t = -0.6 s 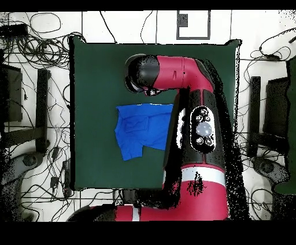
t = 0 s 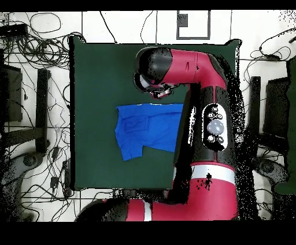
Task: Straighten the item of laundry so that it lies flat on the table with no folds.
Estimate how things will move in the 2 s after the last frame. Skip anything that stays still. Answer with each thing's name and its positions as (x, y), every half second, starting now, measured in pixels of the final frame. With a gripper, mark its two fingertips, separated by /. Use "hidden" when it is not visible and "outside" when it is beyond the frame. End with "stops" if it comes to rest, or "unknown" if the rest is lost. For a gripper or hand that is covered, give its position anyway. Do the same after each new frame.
gripper: (159, 86)/(163, 96) (160, 88)/(163, 96) (155, 86)/(159, 95) (147, 87)/(151, 95) (146, 86)/(150, 94)

